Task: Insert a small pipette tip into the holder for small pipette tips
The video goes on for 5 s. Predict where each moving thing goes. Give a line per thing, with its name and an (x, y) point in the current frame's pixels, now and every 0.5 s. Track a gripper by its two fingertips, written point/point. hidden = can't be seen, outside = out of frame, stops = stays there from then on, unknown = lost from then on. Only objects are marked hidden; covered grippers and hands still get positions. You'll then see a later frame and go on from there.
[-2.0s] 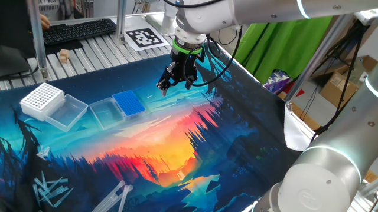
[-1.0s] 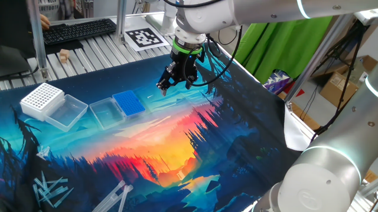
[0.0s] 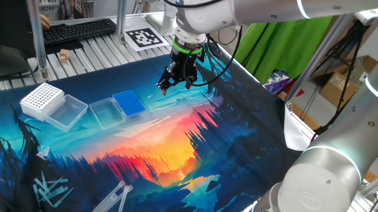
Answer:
gripper: (163, 94)/(185, 87) (163, 94)/(185, 89) (167, 95)/(181, 94) (172, 96)/(177, 97) (172, 97)/(177, 98) (172, 97)/(177, 99) (171, 95)/(175, 97) (170, 92)/(170, 92) (168, 89)/(168, 89) (165, 86)/(165, 86) (163, 83)/(163, 83)

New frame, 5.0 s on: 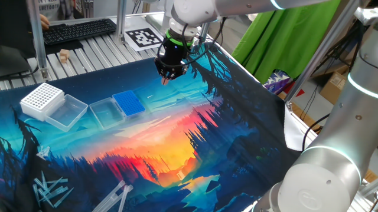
gripper: (163, 83)/(163, 83) (160, 80)/(160, 80) (158, 78)/(158, 78) (157, 78)/(157, 78) (157, 78)/(157, 78) (157, 78)/(157, 78) (156, 77)/(156, 77) (154, 74)/(154, 74) stops

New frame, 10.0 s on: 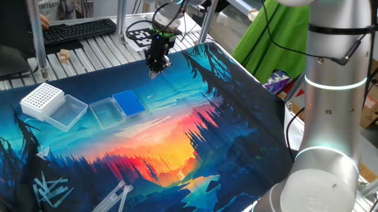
gripper: (152, 76)/(152, 76) (151, 77)/(151, 77) (150, 78)/(150, 78) (150, 78)/(150, 78) (149, 79)/(149, 79) (148, 80)/(148, 80) (147, 82)/(147, 82) (147, 83)/(147, 83) (147, 83)/(147, 83) (148, 85)/(148, 85) (149, 88)/(149, 88)

